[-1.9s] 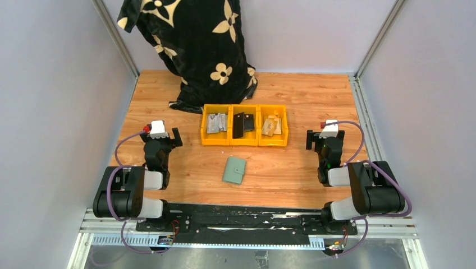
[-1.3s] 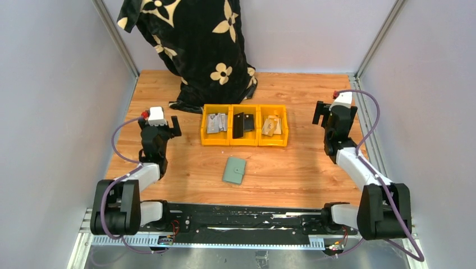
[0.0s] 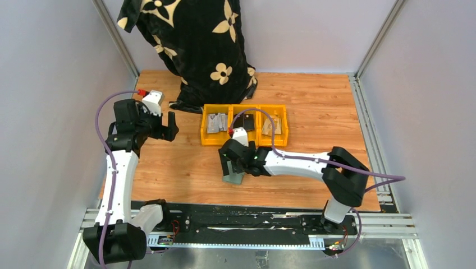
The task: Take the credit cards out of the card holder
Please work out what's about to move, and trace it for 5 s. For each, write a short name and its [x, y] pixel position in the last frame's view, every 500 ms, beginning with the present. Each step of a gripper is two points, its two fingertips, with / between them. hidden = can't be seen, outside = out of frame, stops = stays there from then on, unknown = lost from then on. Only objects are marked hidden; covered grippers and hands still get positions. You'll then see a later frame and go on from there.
green card holder: [234, 170] [236, 171] [238, 173] [239, 173] [229, 154] [215, 141] [202, 133] [199, 133] stops
robot's left gripper: [157, 122]/[178, 128] [158, 120]/[178, 127] [160, 120]/[180, 127] [162, 117]/[182, 123] [174, 124]/[190, 126] [192, 132]/[203, 132] [195, 133]/[202, 134] [195, 129]/[197, 129] [194, 128]/[196, 128] stops
robot's right gripper: [226, 167]/[246, 162] [224, 174]/[244, 170] [229, 177]/[249, 173] [231, 176]/[248, 173] [225, 165]/[240, 158] [204, 146]/[220, 135] [192, 147]/[209, 134] [201, 141]/[220, 128] [202, 137]/[217, 128] [196, 135]/[208, 127] [201, 129]/[202, 128]

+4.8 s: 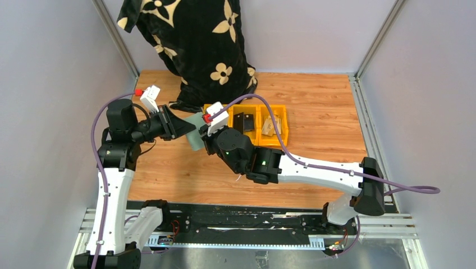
green card holder: [197, 132] [196, 129] [198, 130] [199, 130] [200, 129] [200, 128] [201, 128] [212, 129] [219, 143] [208, 168] [199, 181]
robot's left gripper: [193, 126]/[195, 126] [193, 125]/[194, 124] [194, 126]/[195, 126] [194, 125]/[195, 125] [195, 123]/[196, 123] [196, 123]/[197, 123] [196, 122]/[197, 122] [193, 122]/[200, 128] [189, 127]/[200, 141] [189, 134]/[200, 153] [192, 144]/[200, 168]
robot's right gripper: [200, 129]/[203, 128] [202, 125]/[202, 125] [214, 119]/[214, 119] [214, 132]/[230, 125] [206, 136]/[219, 129] [208, 124]/[214, 121] [216, 119]/[217, 119] [218, 118]/[218, 118] [216, 128]/[216, 128] [203, 144]/[203, 143] [197, 155]/[197, 155]

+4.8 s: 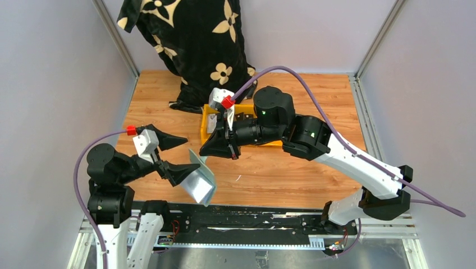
green card holder: [199, 180] [198, 183] [203, 175] [197, 166] [196, 149] [196, 150] [195, 150] [196, 150] [204, 146] [202, 147] [197, 146]
robot's left gripper: [188, 139]/[199, 162] [193, 147]/[200, 171] [197, 165]/[198, 176] [196, 160]/[196, 160] [195, 140]/[195, 140] [195, 141]/[195, 141] [194, 142]/[194, 142] [194, 144]/[194, 144] [192, 128]/[193, 140] [194, 139]/[195, 149] [193, 137]/[193, 137]
robot's right gripper: [199, 152]/[199, 152] [195, 158]/[195, 158] [191, 160]/[191, 159] [194, 166]/[194, 145] [229, 175]/[230, 150] [213, 171]/[216, 148] [204, 161]/[207, 141] [200, 143]/[200, 140] [210, 138]/[210, 138] [206, 138]/[206, 138] [202, 151]/[202, 137]

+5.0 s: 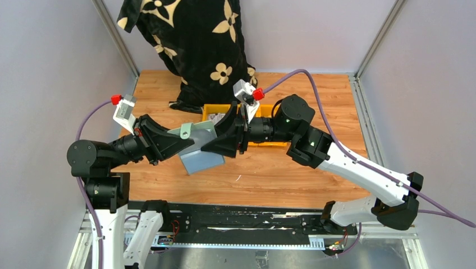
green card holder: [197, 146] [199, 138] [196, 134] [197, 134] [198, 135] [199, 137] [201, 138] [197, 136] [199, 129] stops
robot's left gripper: [194, 138]/[194, 138] [192, 126]/[192, 126] [191, 125]/[191, 125] [191, 125]/[191, 125] [192, 128]/[192, 128] [193, 128]/[192, 131] [191, 134]/[193, 146] [191, 140]/[191, 140] [193, 131]/[193, 131] [193, 131]/[193, 131] [192, 129]/[193, 140]
robot's right gripper: [201, 147]/[201, 137] [214, 170]/[213, 159] [214, 154]/[214, 151] [211, 146]/[212, 140] [206, 136]/[208, 126] [203, 132]/[203, 132] [208, 132]/[208, 131] [202, 135]/[202, 132] [218, 162]/[217, 148] [216, 151]/[217, 140] [210, 139]/[211, 138]

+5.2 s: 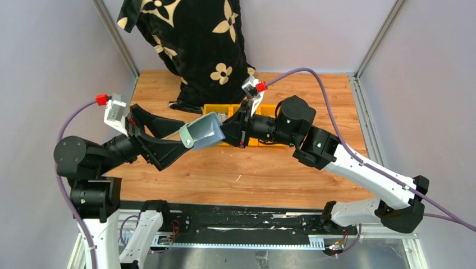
green card holder: [202, 132] [183, 125] [171, 142] [169, 145] [173, 149] [182, 154] [188, 158] [193, 155] [198, 153] [202, 152] [204, 156]
robot's left gripper: [185, 123]/[192, 141] [170, 128]/[190, 150] [161, 123]/[186, 145] [166, 126]/[188, 149] [163, 129]/[185, 151] [163, 132]/[180, 148] [179, 144]/[188, 159] [191, 159]/[193, 167] [194, 162]/[194, 162] [197, 151]/[197, 152] [197, 159]/[197, 159]
robot's right gripper: [210, 131]/[210, 130] [196, 120]/[197, 119] [185, 132]/[187, 131] [178, 141]/[180, 139] [193, 141]/[195, 139] [196, 148]/[198, 146] [205, 163]/[205, 161] [211, 174]/[211, 172] [211, 173]/[212, 166] [209, 166]/[209, 146] [194, 160]/[193, 147]

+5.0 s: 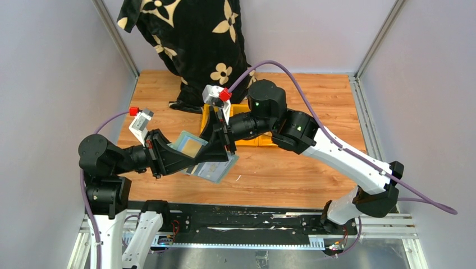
green card holder: [205, 156] [206, 160] [205, 155] [202, 143] [201, 136] [201, 136] [200, 139] stops
gold card with dark stripe: [191, 154] [193, 159] [193, 154] [193, 143] [195, 137] [195, 137] [194, 139] [194, 142] [197, 143] stops
robot's left gripper: [198, 159]/[198, 159] [197, 159]/[197, 172] [197, 159]/[197, 159] [194, 137]/[194, 137] [197, 132]/[197, 132] [198, 132]/[198, 132] [197, 135]/[197, 135] stops
robot's right gripper: [194, 160]/[193, 149] [196, 155]/[196, 155] [198, 160]/[197, 154] [222, 132]/[227, 118] [209, 149]/[212, 142] [202, 147]/[203, 142] [198, 145]/[197, 144] [198, 146]/[198, 146] [203, 149]/[203, 149] stops

